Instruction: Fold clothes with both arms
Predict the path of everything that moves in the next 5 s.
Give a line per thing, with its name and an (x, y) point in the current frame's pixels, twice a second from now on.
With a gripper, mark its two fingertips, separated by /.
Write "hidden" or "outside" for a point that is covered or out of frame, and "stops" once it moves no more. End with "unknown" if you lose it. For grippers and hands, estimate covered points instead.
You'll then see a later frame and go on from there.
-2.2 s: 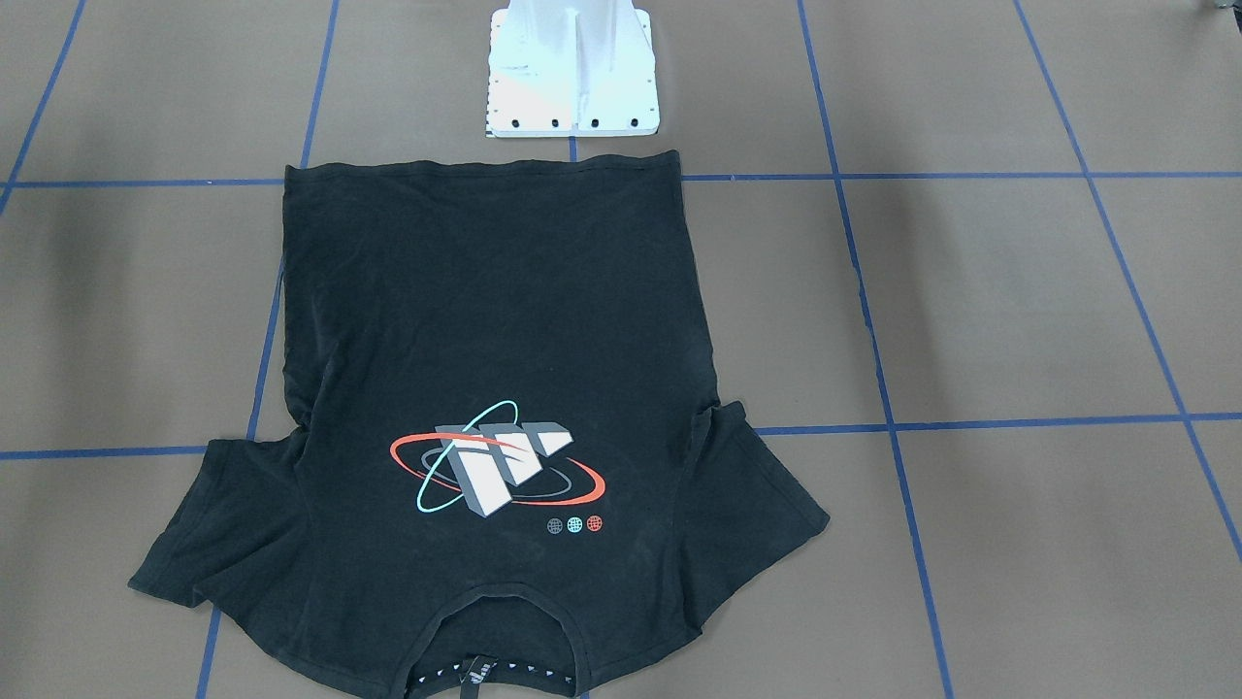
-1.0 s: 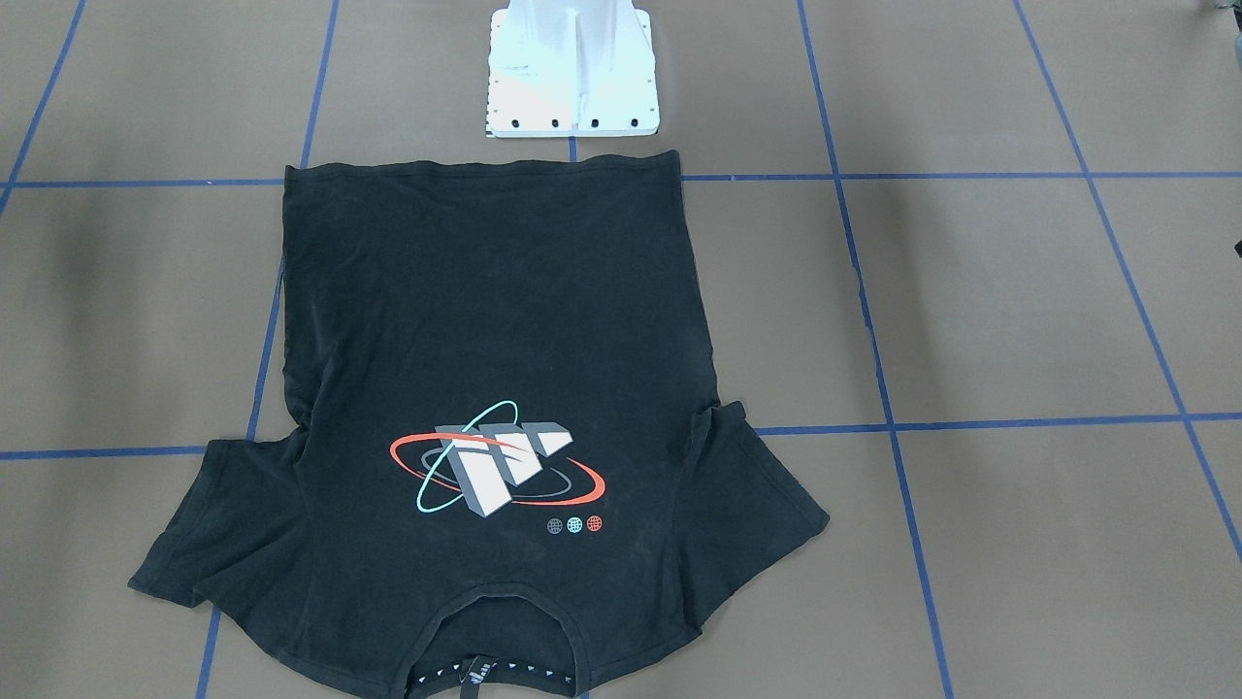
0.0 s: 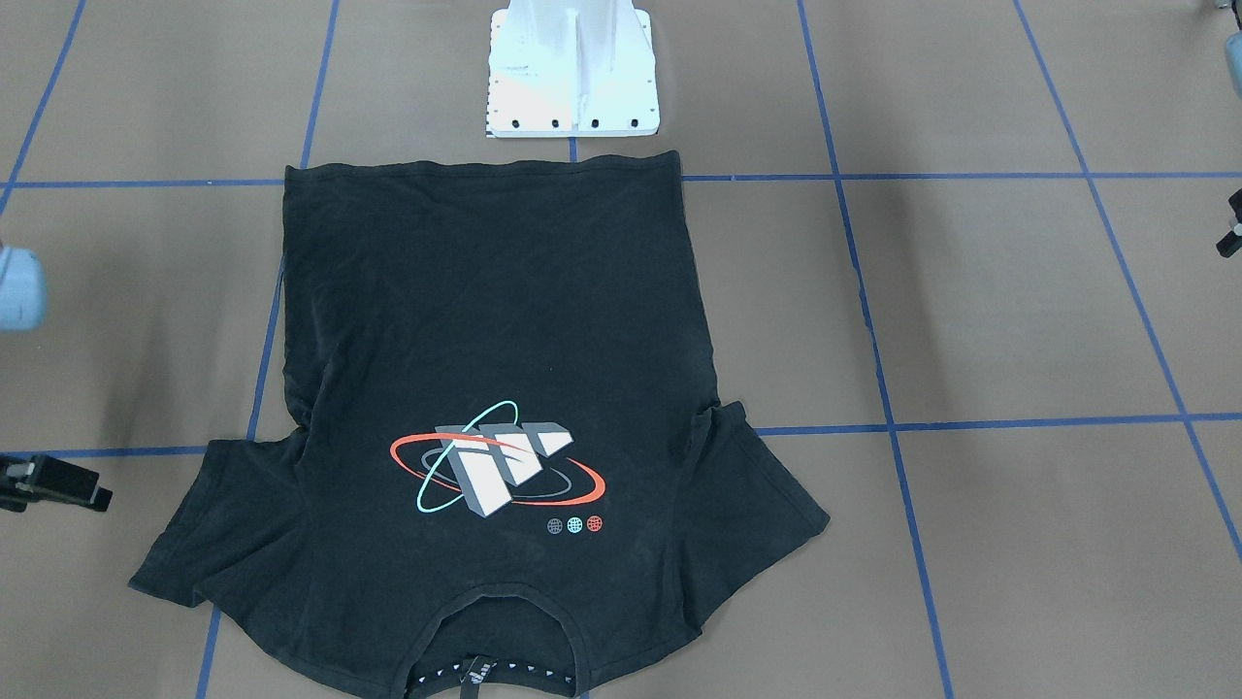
robot's right gripper: (105, 500)/(30, 501) (110, 559)/(44, 546) (102, 582)/(39, 566) (155, 595)/(95, 579) (153, 593)/(99, 576) (162, 591)/(113, 575) (160, 591)/(118, 578) (158, 591)/(139, 585) (157, 587)/(156, 587) (194, 578)/(194, 577) (311, 535)/(310, 535)

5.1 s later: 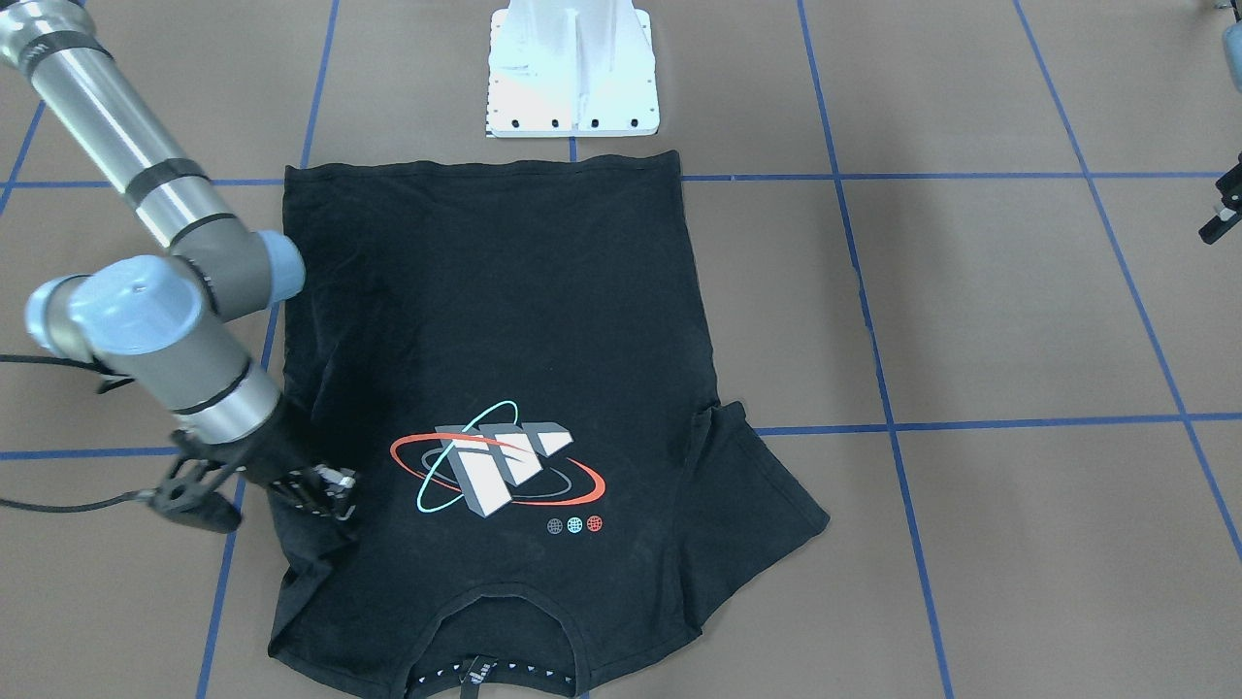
robot's left gripper: outside/(1205, 241) outside/(1206, 243) outside/(1177, 281) (1046, 381)/(978, 345) (918, 455)/(856, 426) (888, 500)/(826, 483) (868, 524)/(815, 518) (836, 524)/(807, 522) stops
robot's right gripper: (350, 527)/(349, 527) (400, 534)/(399, 534) (432, 543)/(393, 534) (416, 470)/(352, 462) (371, 426)/(311, 420) (357, 411)/(298, 407) (346, 410)/(288, 405) stops

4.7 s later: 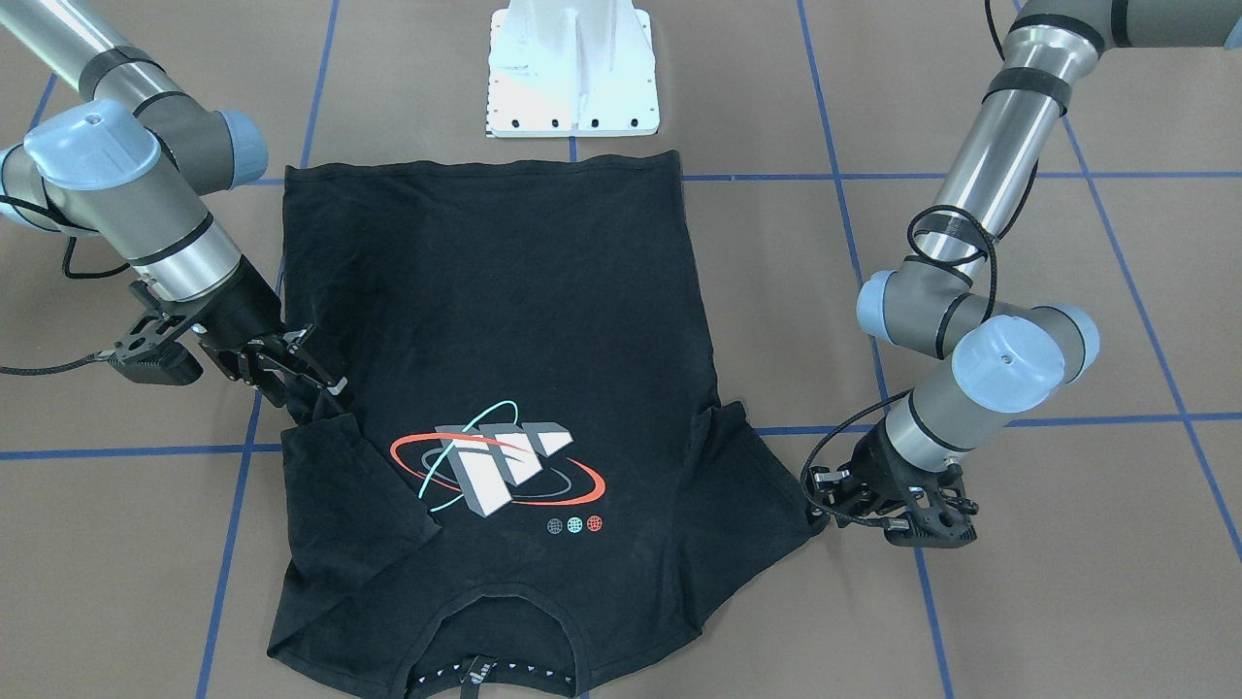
robot's left gripper: (836, 522)/(808, 520) (832, 520)/(806, 518) (827, 520)/(809, 518) (812, 519)/(811, 519) (745, 478)/(744, 478) (645, 474)/(645, 474) (637, 502)/(636, 502) (632, 508)/(631, 509) (656, 504)/(603, 512) (661, 435)/(588, 435) (713, 339)/(648, 324)
robot's right gripper: (346, 408)/(287, 403) (346, 408)/(287, 403) (347, 408)/(288, 403) (347, 406)/(288, 402) (346, 402)/(287, 399) (340, 403)/(281, 399) (336, 404)/(278, 399) (336, 405)/(278, 400) (336, 404)/(278, 400) (285, 364)/(232, 355) (254, 281)/(208, 260)

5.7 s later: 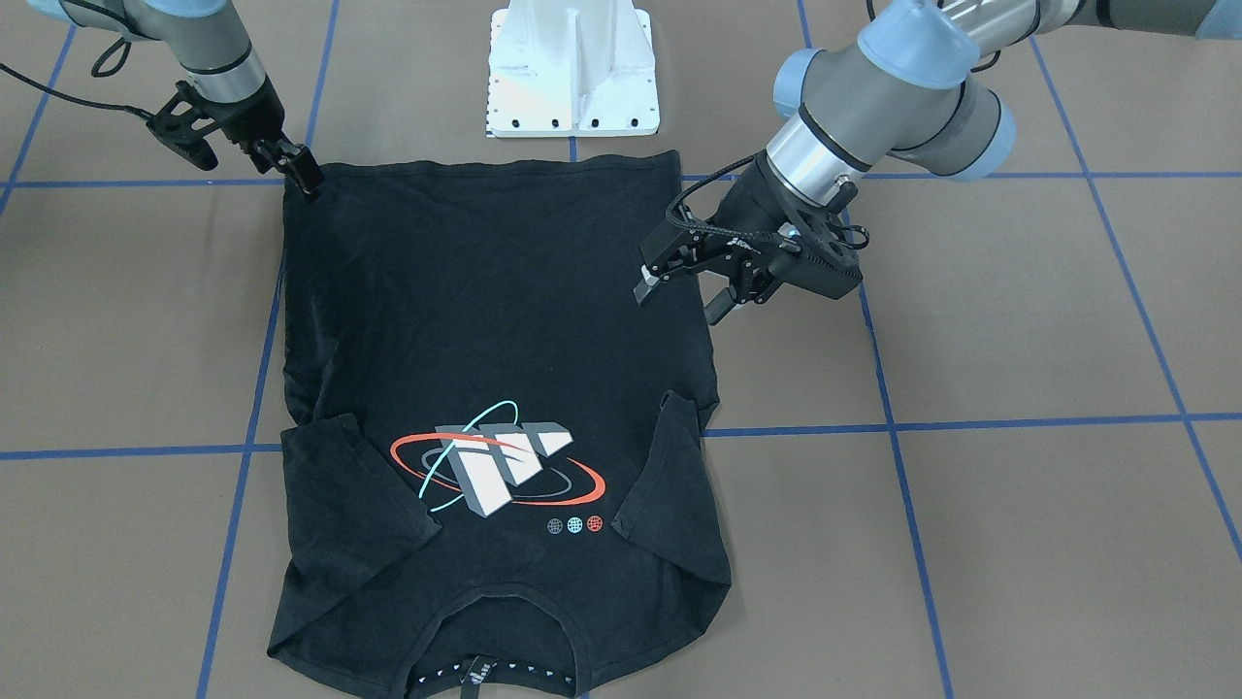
robot's left gripper: (705, 320)/(640, 301) (703, 323)/(638, 304) (701, 322)/(637, 304) (703, 323)/(638, 305) (702, 318)/(639, 307) (682, 226)/(630, 230) (687, 158)/(642, 172) (697, 149)/(657, 164) (692, 151)/(660, 164) (681, 156)/(667, 161) (674, 158)/(674, 158)
robot's right gripper: (312, 200)/(268, 172) (299, 188)/(259, 166) (312, 183)/(274, 163) (304, 181)/(290, 173) (299, 170)/(299, 170) (303, 150)/(302, 150) stops

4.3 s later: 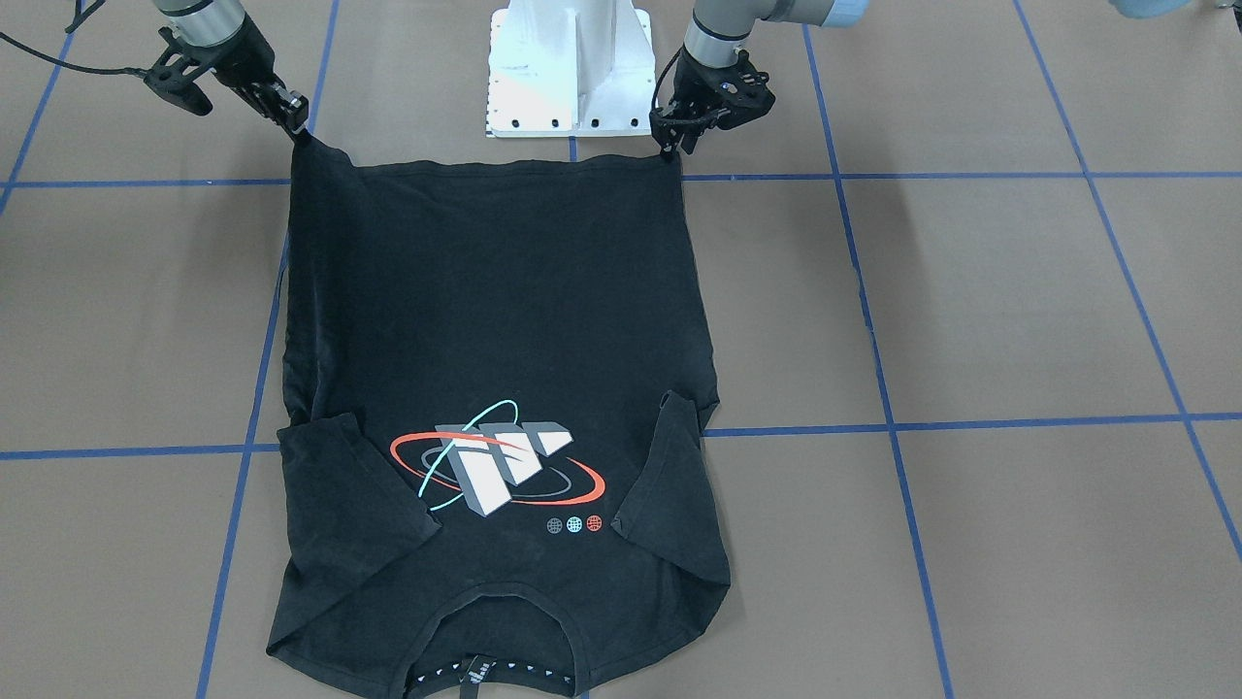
black printed T-shirt: (497, 431) (497, 431) (497, 429) (498, 413) (501, 385) (501, 371) (499, 388) (499, 430) (496, 451) (496, 460) (498, 465)
robot's left gripper: (686, 153)/(663, 163) (675, 159)/(675, 159) (674, 152)/(674, 152) (695, 133)/(695, 133) (706, 119)/(706, 119) (694, 96)/(694, 96) (670, 141)/(670, 141) (696, 251)/(696, 251) (729, 332)/(729, 332) (737, 405)/(737, 405) (760, 474)/(760, 474)
robot's right gripper: (306, 144)/(305, 143) (306, 144)/(305, 144) (306, 144)/(305, 143) (317, 125)/(316, 125) (321, 86)/(320, 86) (306, 65)/(305, 64) (286, 111)/(286, 110) (276, 201)/(275, 201) (242, 305)/(241, 304) (229, 399)/(228, 398) (228, 465)/(228, 464)

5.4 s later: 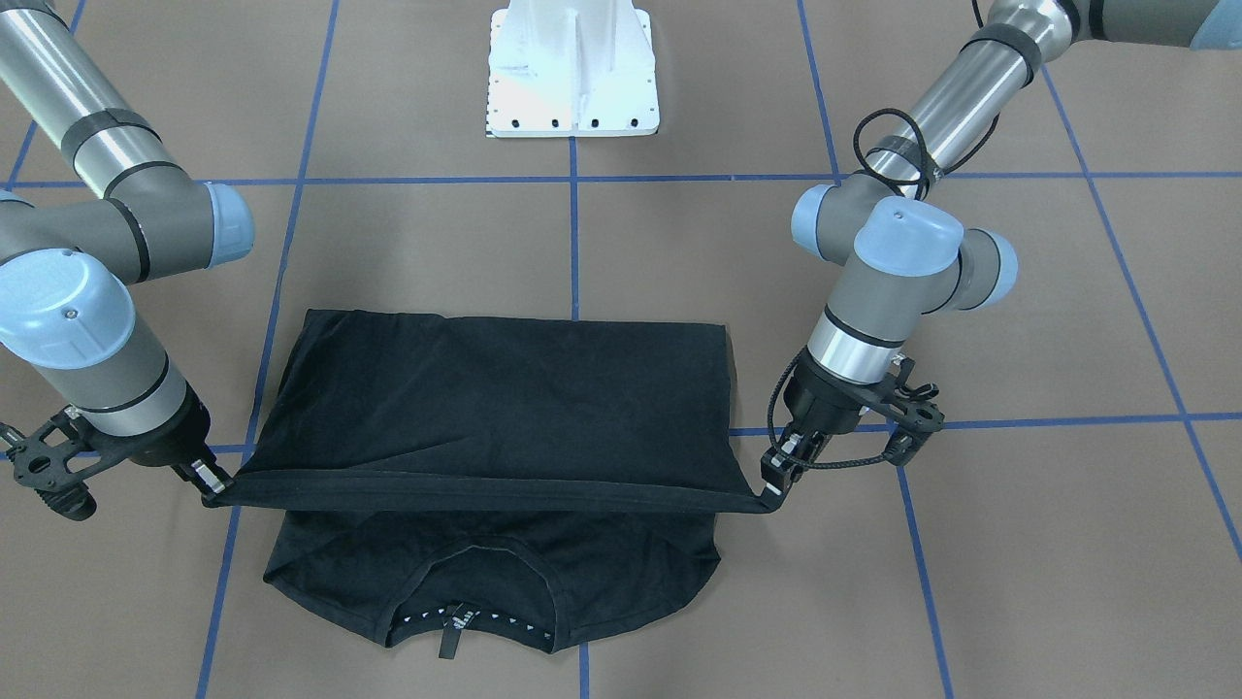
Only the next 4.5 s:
black printed T-shirt: (499, 470) (498, 472) (497, 474) (497, 474) (497, 474) (497, 474) (497, 474) (497, 474) (478, 447) (455, 414)
robot's left gripper: (769, 505)/(769, 505) (773, 525)/(773, 525) (800, 540)/(782, 555) (810, 539)/(782, 562) (806, 537)/(777, 559) (804, 535)/(775, 557) stops
robot's right gripper: (216, 487)/(215, 487) (215, 509)/(215, 508) (236, 534)/(213, 510) (244, 464)/(200, 417) (276, 362)/(246, 320) (292, 372)/(273, 335) (321, 376)/(304, 346) (312, 355)/(309, 348) (300, 304)/(300, 304) (320, 217)/(320, 217)

